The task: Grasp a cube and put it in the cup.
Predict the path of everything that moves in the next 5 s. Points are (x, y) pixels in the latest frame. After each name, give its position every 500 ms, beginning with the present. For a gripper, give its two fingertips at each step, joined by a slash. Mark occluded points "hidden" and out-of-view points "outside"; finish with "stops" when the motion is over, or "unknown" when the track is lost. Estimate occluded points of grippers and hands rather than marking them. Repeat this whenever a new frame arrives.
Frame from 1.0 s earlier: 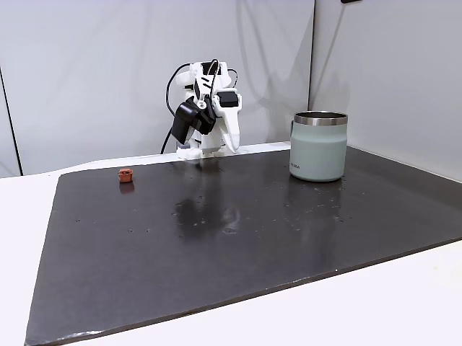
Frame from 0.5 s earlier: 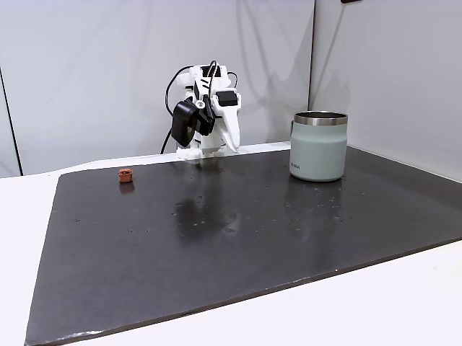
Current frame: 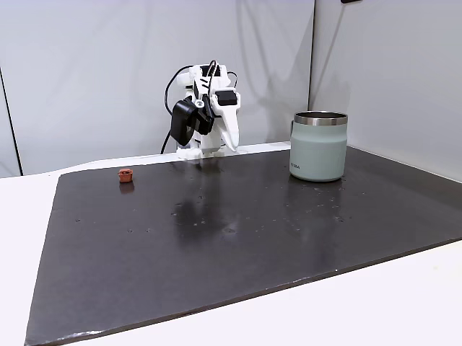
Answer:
white robot gripper: (235, 149)/(234, 151) (205, 115)/(206, 115) (144, 110)/(147, 112) (125, 116)/(130, 119) (128, 131)/(134, 134) (113, 143)/(132, 143) (89, 154)/(134, 152) (91, 172)/(134, 169) (107, 185)/(145, 178) (112, 185)/(144, 178) (114, 183)/(139, 177)

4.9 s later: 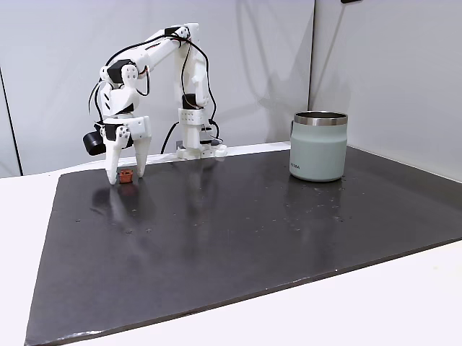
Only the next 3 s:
small red cube: (126, 175) (129, 175) (133, 154) (178, 124) (223, 93) (271, 80) (323, 92)
white robot gripper: (113, 184)/(140, 177) (121, 180)/(136, 175) (123, 159)/(139, 155) (170, 128)/(182, 125) (217, 97)/(224, 95) (269, 83)/(268, 83) (328, 95)/(314, 99)

